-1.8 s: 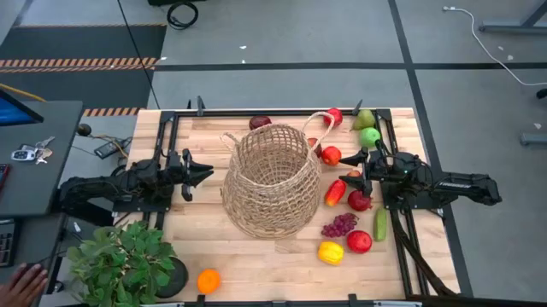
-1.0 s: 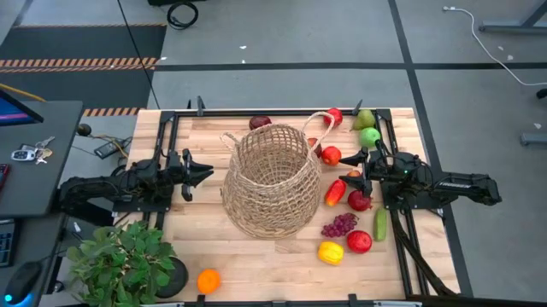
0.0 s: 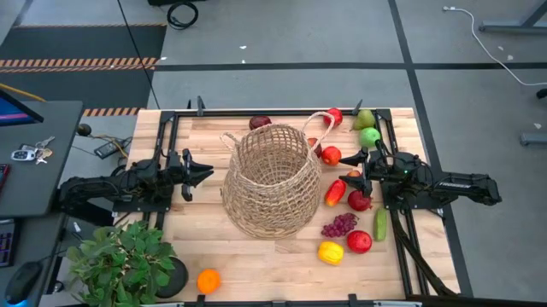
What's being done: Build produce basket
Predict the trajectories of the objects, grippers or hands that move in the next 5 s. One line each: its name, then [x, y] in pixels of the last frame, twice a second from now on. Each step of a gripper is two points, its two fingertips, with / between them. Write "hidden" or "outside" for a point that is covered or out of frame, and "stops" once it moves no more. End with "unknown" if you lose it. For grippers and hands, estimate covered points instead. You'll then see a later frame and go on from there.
robot's left gripper: [213, 167]/[213, 171] [213, 167]/[213, 171] [213, 166]/[213, 169] [213, 166]/[214, 168] [212, 161]/[212, 161] [209, 154]/[208, 154] stops
robot's right gripper: [338, 176]/[338, 161] [338, 176]/[338, 161] [338, 176]/[338, 161] [338, 176]/[338, 161] [338, 176]/[338, 161] [351, 147]/[349, 139] [369, 124]/[363, 124] [367, 118]/[359, 121] [344, 102]/[343, 110] [314, 89]/[317, 98] [305, 95]/[308, 105]

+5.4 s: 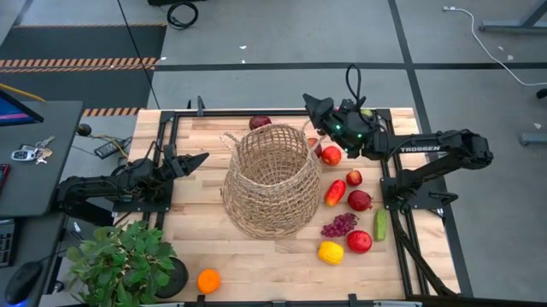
robot's right gripper: [304, 95]/[305, 105] [296, 97]/[298, 105] [288, 108]/[292, 106] [324, 91]/[337, 91] [336, 102]/[350, 107] [347, 117]/[366, 118] [358, 120]/[377, 120] [358, 133]/[379, 134] [343, 158]/[363, 155] [341, 170]/[360, 166] [343, 173]/[361, 168]

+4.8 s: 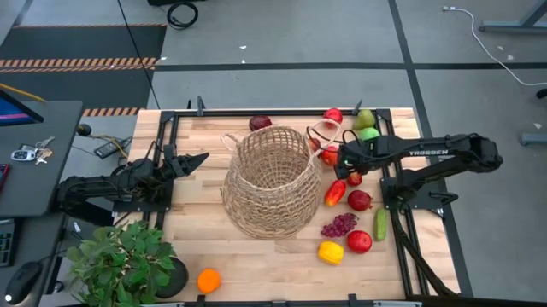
robot's right gripper: [343, 172]/[361, 167] [347, 175]/[364, 168] [340, 166]/[357, 162] [340, 170]/[357, 166] [342, 160]/[358, 157] [358, 155]/[373, 150] [351, 175]/[361, 169] [352, 194]/[354, 192] [365, 193]/[366, 190] [358, 184]/[366, 173] [350, 187]/[364, 175]

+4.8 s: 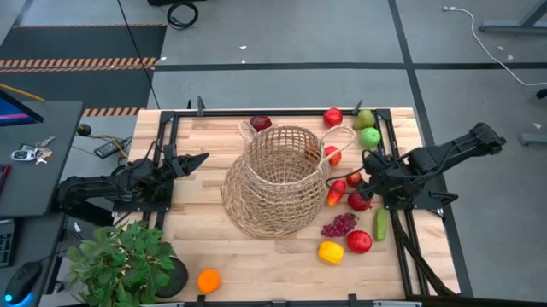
red-orange mango: [335, 193] [335, 193] [335, 193] [335, 193] [335, 193] [335, 193] [335, 193] [323, 197] [310, 198] [292, 175] [281, 130]
robot's right gripper: [353, 186]/[366, 173] [353, 197]/[365, 182] [337, 211]/[337, 188] [326, 206]/[323, 184] [323, 203]/[318, 181] [339, 204]/[328, 185] [343, 204]/[331, 189] [333, 203]/[325, 191] [309, 213]/[305, 199] [284, 182]/[284, 173] [275, 131]/[273, 132]

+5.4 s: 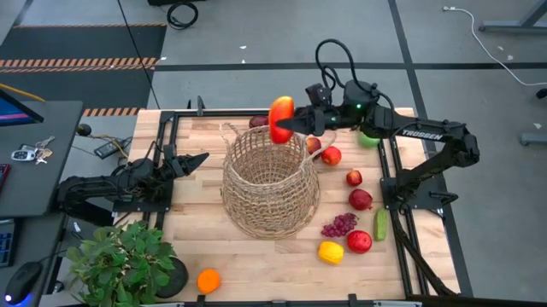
red-orange mango: [281, 119] [269, 118] [255, 124] [252, 134] [255, 144] [256, 154] [260, 159] [262, 164] [264, 168] [266, 172] [267, 174]
robot's right gripper: [275, 123]/[272, 121] [258, 129]/[260, 119] [248, 135]/[249, 116] [251, 145]/[248, 127] [259, 155]/[254, 139] [262, 163]/[256, 148] [266, 168]/[260, 153] [270, 174]/[264, 160] [271, 180]/[265, 166] [275, 184]/[269, 170] [273, 184]/[267, 170]

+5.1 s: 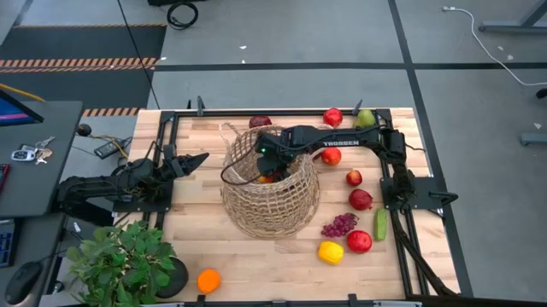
robot's right gripper: [273, 184]/[267, 170] [272, 187]/[268, 169] [266, 179]/[262, 158] [266, 159]/[265, 136] [274, 131]/[277, 108] [310, 102]/[326, 84] [326, 103]/[343, 91] [324, 110]/[341, 102] [319, 110]/[335, 101] [320, 116]/[335, 108] [322, 124]/[337, 116]

